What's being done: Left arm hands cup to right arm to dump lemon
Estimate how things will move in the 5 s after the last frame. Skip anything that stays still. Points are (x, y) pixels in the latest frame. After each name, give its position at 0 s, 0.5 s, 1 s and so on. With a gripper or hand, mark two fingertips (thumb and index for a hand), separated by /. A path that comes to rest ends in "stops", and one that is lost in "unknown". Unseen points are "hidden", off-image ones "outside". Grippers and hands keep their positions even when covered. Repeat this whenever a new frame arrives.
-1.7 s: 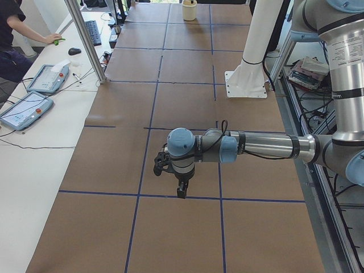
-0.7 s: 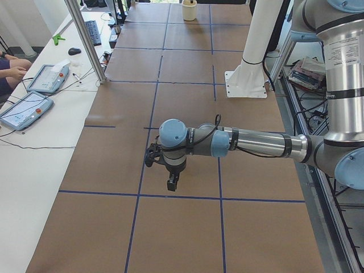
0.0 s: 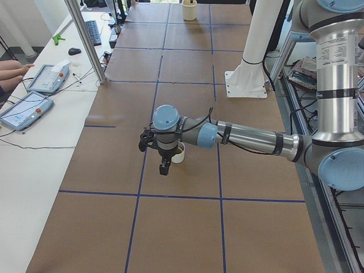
white cup with handle: (176, 154) (176, 154) (176, 154) (176, 154) (176, 154) (176, 153) (176, 151) (175, 138) (167, 116) (166, 102) (166, 90)
hand on the left: (28, 67)/(33, 65) (33, 55)/(37, 57) (46, 47)/(50, 51) (76, 47)/(81, 50) stops
hand on the right: outside outside (48, 32)/(53, 30) (63, 20)/(67, 19) (76, 21)/(81, 19) (86, 23)/(92, 21) (88, 25)/(94, 24) stops
robot's left gripper: (166, 173)/(171, 155) (172, 165)/(174, 150) (176, 164)/(178, 149) (176, 164)/(177, 150) (175, 163)/(175, 151) (175, 159)/(175, 153) (176, 154)/(176, 153) (176, 138)/(176, 138) (168, 115)/(168, 114) (167, 98)/(166, 97) (169, 90)/(169, 89)
robot's right gripper: (192, 4)/outside (192, 3)/outside (192, 4)/outside (192, 4)/outside (192, 4)/outside (192, 4)/outside (191, 3)/outside (187, 3)/outside (176, 6)/(171, 2) (171, 18)/(163, 14) (173, 36)/(163, 32)

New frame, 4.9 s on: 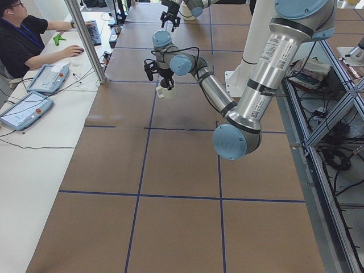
white cup with handle: (166, 91) (167, 85) (168, 79) (172, 70) (176, 62) (177, 59) stops
hand on the left: (78, 47)/(84, 49) (78, 47)/(84, 49) (76, 46)/(81, 48) (68, 42)/(74, 44) (60, 38)/(66, 41) (38, 42)/(44, 47) (26, 46)/(31, 52) (22, 50)/(27, 54) (22, 51)/(28, 56) (23, 53)/(30, 57) (24, 53)/(31, 58)
hand on the right: (88, 25)/(94, 24) (84, 27)/(89, 26) (77, 30)/(82, 30) (63, 37)/(67, 36) (49, 44)/(53, 42) (42, 47)/(46, 47) (38, 51)/(42, 51) (34, 56)/(39, 56) (31, 58)/(37, 57) (29, 58)/(34, 58) (27, 59)/(33, 59)
robot's left gripper: (169, 90)/(169, 90) (168, 86)/(168, 85) (172, 76)/(171, 76) (178, 65)/(177, 65) (183, 59)/(183, 59) (184, 57)/(184, 57) (184, 56)/(183, 56) (183, 56)/(183, 56) (184, 56)/(184, 55) (185, 56)/(184, 55) (185, 57)/(181, 52)
robot's right gripper: (172, 32)/(163, 29) (179, 53)/(170, 48) (184, 61)/(175, 54) (184, 62)/(175, 56) (184, 63)/(176, 56) (184, 62)/(175, 56) (184, 62)/(175, 56) (184, 62)/(176, 56) (184, 63)/(175, 56) (184, 62)/(175, 56) (186, 64)/(178, 58)

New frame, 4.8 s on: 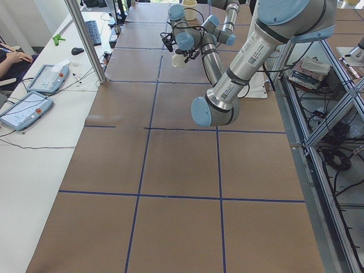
white cup with handle: (180, 60) (177, 58) (175, 56) (170, 51) (163, 42) (172, 30) (181, 19) (187, 9) (188, 6) (188, 2) hidden
hand on the left: (24, 53)/(31, 58) (24, 53)/(31, 58) (24, 53)/(31, 58) (25, 57)/(32, 60) (28, 63)/(32, 64) stops
hand on the right: (27, 59)/(33, 59) (27, 59)/(33, 59) (27, 59)/(33, 59) (22, 57)/(27, 58) (12, 54)/(16, 56) (17, 56)/(22, 57) (23, 59)/(28, 59) (27, 60)/(32, 60) stops
robot's left gripper: (185, 56)/(184, 55) (183, 57)/(176, 47) (175, 73)/(168, 62) (165, 103)/(164, 90) (159, 136)/(164, 123) (157, 146)/(164, 133) stops
robot's right gripper: (185, 63)/(177, 57) (187, 64)/(179, 59) (185, 63)/(177, 58) (176, 58)/(170, 53) (165, 46)/(161, 41) (173, 28)/(170, 23) (185, 17)/(181, 14) (190, 10)/(188, 10) (192, 2)/(191, 6) outside/(190, 2) outside

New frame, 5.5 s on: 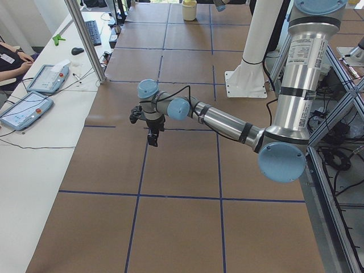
robot's left gripper: (156, 146)/(162, 132) (156, 146)/(162, 132) (156, 146)/(162, 132) (156, 146)/(162, 132) (155, 146)/(161, 132) (155, 146)/(161, 132) (155, 145)/(161, 131) (155, 144)/(161, 130) (156, 140)/(163, 127) (157, 129)/(162, 116) (161, 114)/(162, 101)
robot's right gripper: outside outside outside outside outside outside outside outside (172, 2)/(170, 1) (165, 14)/(161, 10) (160, 36)/(156, 31)

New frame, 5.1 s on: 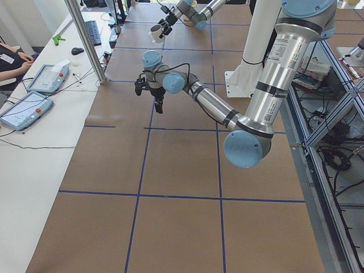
white cup with handle: (156, 34) (161, 49) (164, 60) (163, 63) (163, 65) stops
robot's left gripper: (161, 112)/(162, 99) (160, 95)/(159, 82) (163, 79)/(160, 67) (165, 70)/(163, 59) (164, 68)/(161, 59) (165, 73)/(163, 64) (166, 72)/(164, 65) (166, 72)/(164, 67) stops
robot's right gripper: (160, 39)/(156, 34) (163, 61)/(159, 53) (164, 69)/(161, 60) (166, 70)/(162, 62) stops

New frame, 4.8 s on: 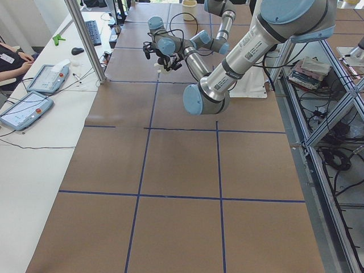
white cup with handle: (163, 66) (163, 67) (161, 70) (153, 78) (145, 86) (149, 103) (157, 121) (165, 139) (167, 148) (169, 151) (171, 151)
robot's left gripper: (166, 69)/(166, 69) (166, 69)/(166, 69) (165, 70)/(164, 70) (153, 72)/(153, 72) (145, 85)/(145, 84) (151, 103)/(151, 102) (156, 124)/(156, 123) (164, 146)/(165, 145) (166, 154)/(166, 153) (169, 154)/(169, 154) (172, 155)/(172, 155)
robot's right gripper: (166, 71)/(163, 62) (167, 71)/(163, 61) (168, 71)/(163, 61) (169, 72)/(164, 62) (168, 70)/(163, 61) (162, 67)/(156, 58) (156, 52)/(152, 45) (157, 33)/(153, 28) (159, 19)/(156, 14) (163, 8)/(160, 4) (169, 7)/(165, 2)

